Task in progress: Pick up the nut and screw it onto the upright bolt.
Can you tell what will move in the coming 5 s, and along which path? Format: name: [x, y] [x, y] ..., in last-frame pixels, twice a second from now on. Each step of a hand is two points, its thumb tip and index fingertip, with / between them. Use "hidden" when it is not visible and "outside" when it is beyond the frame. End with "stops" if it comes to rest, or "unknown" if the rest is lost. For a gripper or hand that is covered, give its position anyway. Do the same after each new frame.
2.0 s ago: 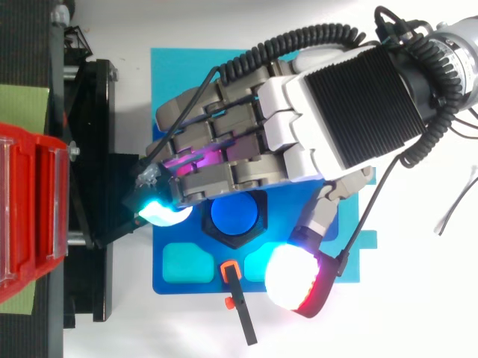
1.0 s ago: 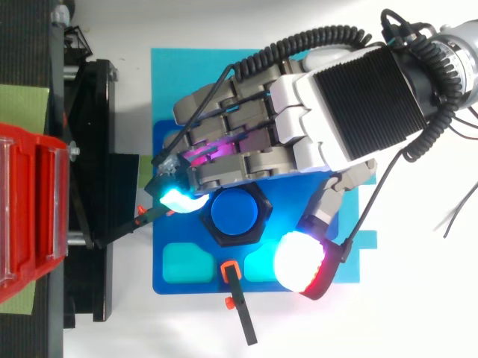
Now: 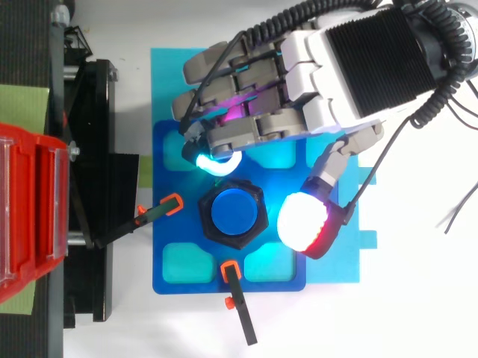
robot hand with glowing fingertips: [294, 225]/[220, 168] [298, 218]/[210, 158] [303, 221]/[181, 157] [285, 270]/[164, 207] [281, 283]/[163, 219] [287, 269]/[178, 207] [289, 253]/[193, 191] [291, 236]/[208, 175] [297, 212]/[206, 150] [297, 219]/[192, 158] [289, 250]/[178, 191]

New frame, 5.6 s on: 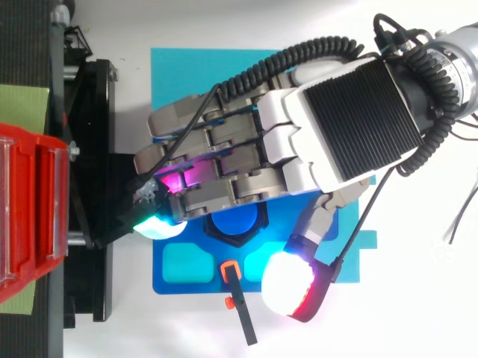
robot hand with glowing fingertips: [280, 288]/[161, 230] [281, 287]/[164, 230] [284, 282]/[172, 225] [289, 270]/[179, 215] [294, 256]/[182, 200] [299, 241]/[185, 185] [303, 227]/[188, 171] [296, 250]/[174, 205] [288, 273]/[160, 239] [284, 270]/[162, 239] [282, 253]/[173, 219]

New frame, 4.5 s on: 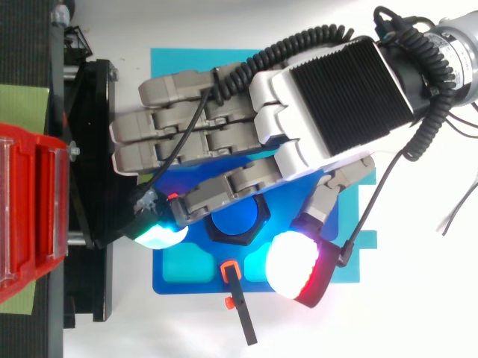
robot hand with glowing fingertips: [284, 270]/[162, 239] [282, 253]/[173, 219] [284, 241]/[183, 204] [286, 233]/[192, 190] [287, 230]/[196, 186] [291, 224]/[202, 180] [294, 219]/[209, 174] [295, 216]/[218, 170] [296, 213]/[218, 167] [300, 222]/[195, 181] [305, 250]/[186, 212]

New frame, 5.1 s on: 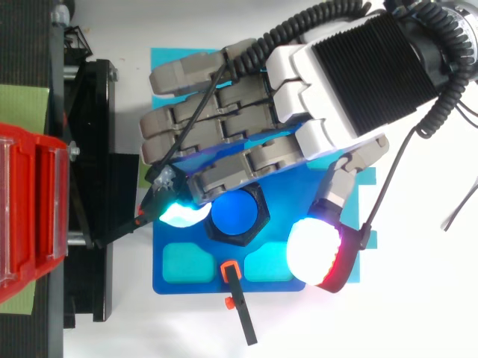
robot hand with glowing fingertips: [305, 256]/[184, 218] [306, 243]/[187, 207] [307, 232]/[189, 197] [303, 226]/[190, 192] [299, 222]/[195, 188] [299, 219]/[201, 185] [304, 215]/[205, 178] [328, 195]/[212, 153] [353, 176]/[220, 128] [399, 150]/[269, 77] outside

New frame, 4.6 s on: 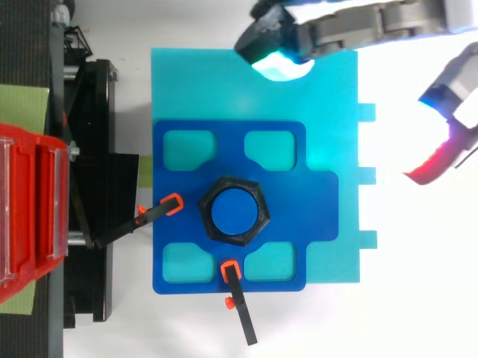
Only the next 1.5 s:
robot's hand: [345, 48] outside outside outside

